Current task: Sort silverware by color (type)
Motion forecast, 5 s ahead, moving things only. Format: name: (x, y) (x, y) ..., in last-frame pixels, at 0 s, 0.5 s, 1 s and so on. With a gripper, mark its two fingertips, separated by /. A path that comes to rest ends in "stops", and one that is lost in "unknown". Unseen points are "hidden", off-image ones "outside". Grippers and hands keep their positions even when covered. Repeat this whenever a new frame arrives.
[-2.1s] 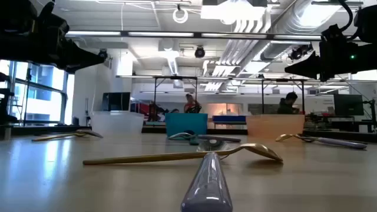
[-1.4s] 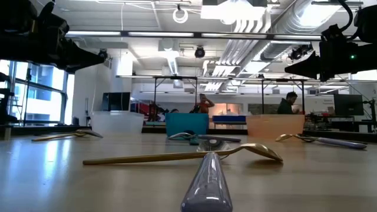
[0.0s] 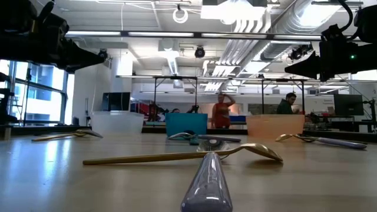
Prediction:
small gold spoon: (291, 138) (291, 138) (291, 138) (291, 138) (291, 138) (291, 138) (291, 138) (286, 134) (253, 110) (219, 86) (189, 87)
robot's left gripper: (104, 60)/(104, 60) (104, 59)/(104, 59) (104, 54)/(104, 54) (106, 64)/(106, 63) (109, 70)/(109, 70) (109, 71)/(109, 71) (110, 68)/(110, 68) (110, 67)/(110, 67) (110, 68)/(110, 68) (111, 66)/(111, 65) (111, 59)/(111, 59)
robot's right gripper: (285, 72)/(285, 72) (285, 72)/(285, 72) (285, 51)/(285, 51) (282, 36)/(282, 36) (268, 66)/(268, 66) (282, 103)/(282, 105) (297, 129)/(295, 129) (294, 142)/(293, 141) (292, 135)/(292, 135) (231, 84)/(231, 84) (183, 89)/(183, 89)

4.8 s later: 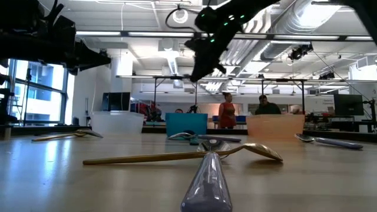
small gold spoon: (192, 78) (184, 105) hidden hidden hidden hidden hidden hidden hidden hidden hidden
robot's left gripper: (111, 61)/(111, 61) (111, 60)/(111, 60) (111, 60)/(111, 60) (111, 59)/(111, 59) (111, 59)/(111, 59) (109, 63)/(109, 63) (111, 57)/(111, 57) (136, 75)/(135, 75) (162, 78)/(162, 78) (172, 81)/(172, 81) (157, 83)/(157, 83)
robot's right gripper: (191, 81)/(191, 81) (180, 104)/(180, 105) (184, 113)/(184, 113) (185, 122)/(186, 123) (191, 105)/(193, 106) (182, 87)/(182, 87) (216, 79)/(216, 79) (236, 85)/(236, 85) (232, 94)/(233, 97) (202, 122)/(206, 124) (199, 141)/(203, 140)

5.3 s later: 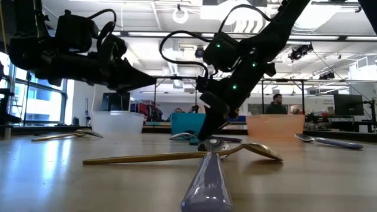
silver utensil with purple handle: (206, 137) (235, 127) (264, 116) hidden hidden hidden hidden hidden hidden hidden hidden
slender metal spoon: (78, 134) (78, 134) (78, 134) (78, 134) (78, 134) (78, 134) (78, 134) (78, 134) (78, 134) (79, 133) (96, 115)
robot's left gripper: (156, 81)/(156, 81) (155, 80)/(155, 80) (157, 75)/(157, 75) (160, 72)/(160, 72) (160, 73)/(160, 73) (146, 75)/(146, 75) (109, 81)/(109, 81) (75, 115)/(72, 115) (69, 129)/(65, 130) (68, 135)/(66, 135) (83, 110)/(83, 110)
robot's right gripper: (203, 141)/(204, 141) (216, 100)/(216, 100) (267, 101)/(268, 101) (269, 122)/(271, 122) (266, 124)/(271, 125) (246, 93)/(246, 93) (244, 61)/(244, 61) (249, 45)/(249, 45) stops

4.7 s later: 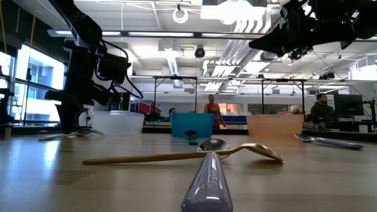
slender metal spoon: (79, 132) (107, 104) (124, 87) hidden hidden hidden hidden hidden hidden hidden hidden
robot's left gripper: (68, 131)/(68, 131) (102, 92)/(102, 92) (122, 102)/(122, 102) (121, 119)/(121, 119) (121, 122)/(121, 122) (119, 121)/(122, 121) (148, 99)/(148, 99) (159, 90)/(159, 89) (167, 79)/(167, 78) (164, 80)/(163, 79) (165, 75)/(165, 75)
robot's right gripper: (249, 45)/(249, 45) (249, 45)/(249, 45) (249, 45)/(249, 45) (249, 46)/(249, 46) (249, 46)/(249, 46) (250, 50)/(250, 50) (251, 55)/(251, 55) (251, 54)/(251, 54) (254, 61)/(254, 61) (291, 94)/(291, 95) (337, 95)/(332, 99)

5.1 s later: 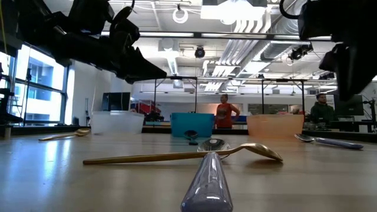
slender metal spoon: hidden hidden hidden hidden (352, 74) (294, 64) (223, 62) (213, 53) (214, 46) (215, 40) (215, 40)
robot's left gripper: (165, 75)/(165, 75) (165, 75)/(165, 75) (165, 76)/(165, 75) (165, 75)/(165, 75) (165, 75)/(165, 75) (165, 73)/(165, 73) (169, 68)/(169, 68) (182, 53)/(183, 47) (210, 45)/(213, 39) (223, 35)/(224, 30) (226, 30)/(226, 30)
robot's right gripper: (357, 94)/(347, 100) outside outside outside outside (269, 52)/(269, 52) (208, 46)/(208, 46) (213, 30)/(213, 30) (216, 19)/(215, 19) (217, 13)/(216, 14) (217, 13)/(217, 14)

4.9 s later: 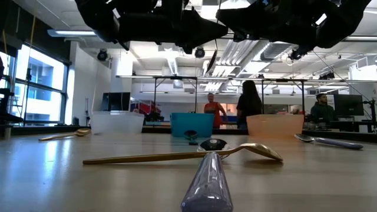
slender metal spoon: (215, 40) (214, 41) (181, 67) (148, 93) (115, 120) (113, 125) (112, 130) stops
robot's left gripper: (226, 30)/(226, 30) (224, 37)/(224, 37) (185, 66)/(185, 66) (132, 89)/(132, 89) (122, 115)/(122, 115) (122, 123)/(123, 123) (124, 107)/(127, 106) (134, 78)/(134, 77) (76, 67)/(76, 67) outside outside
robot's right gripper: (217, 13)/(217, 14) (216, 15)/(214, 18) (215, 25)/(213, 28) (216, 29)/(215, 30) (215, 31)/(215, 31) (216, 32)/(215, 32) (215, 38)/(215, 38) (212, 47)/(212, 47) (210, 50)/(210, 50) (211, 52)/(211, 52) (211, 54)/(211, 54)

